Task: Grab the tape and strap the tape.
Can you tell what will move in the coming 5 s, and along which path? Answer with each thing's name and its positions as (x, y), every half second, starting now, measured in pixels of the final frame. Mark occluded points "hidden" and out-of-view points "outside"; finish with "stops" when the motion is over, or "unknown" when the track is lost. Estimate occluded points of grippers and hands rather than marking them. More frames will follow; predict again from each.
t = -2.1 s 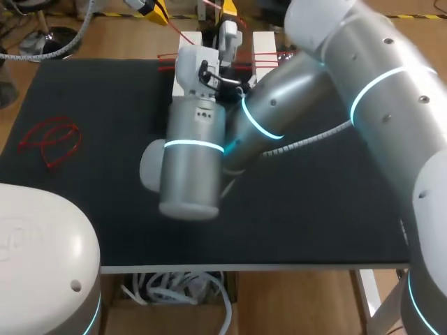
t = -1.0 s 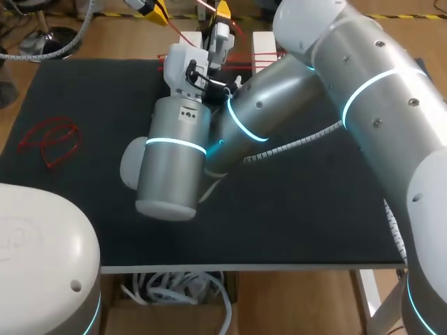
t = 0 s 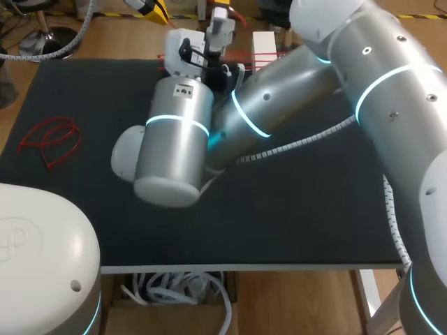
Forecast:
red zip tie: (212, 25) (214, 25) (215, 25) (216, 23) (217, 22) (218, 22) (218, 21) (212, 18) (209, 17) (207, 17) (206, 17)
robot's right gripper: outside (228, 0) (229, 1) outside outside outside outside outside outside outside outside

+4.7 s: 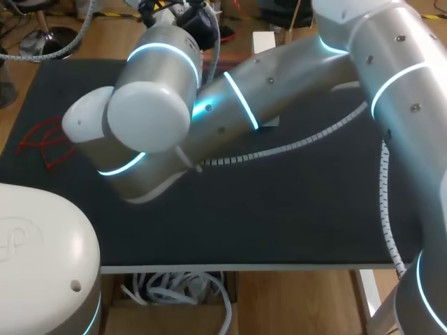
robot's right gripper: outside outside outside outside outside outside outside stops

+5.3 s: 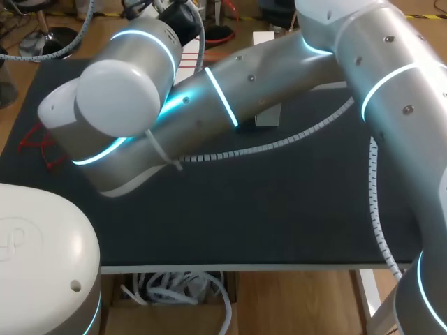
robot's right gripper: outside outside outside outside (186, 1) (181, 4) (180, 0) outside stops

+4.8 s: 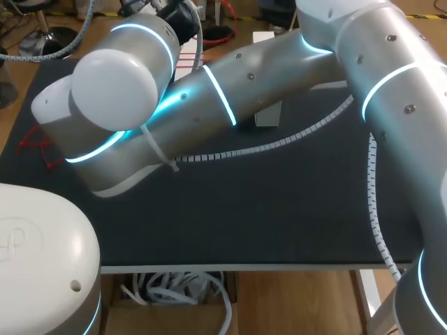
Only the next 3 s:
red zip tie: (203, 20) (202, 21) (202, 23) (203, 24) (206, 27) (209, 29) (210, 29)
robot's left gripper: (163, 16) (163, 16) (163, 16) (163, 16) (163, 16) (163, 16) (149, 26)
robot's right gripper: (187, 1) (184, 2) (183, 2) (187, 4) outside outside outside

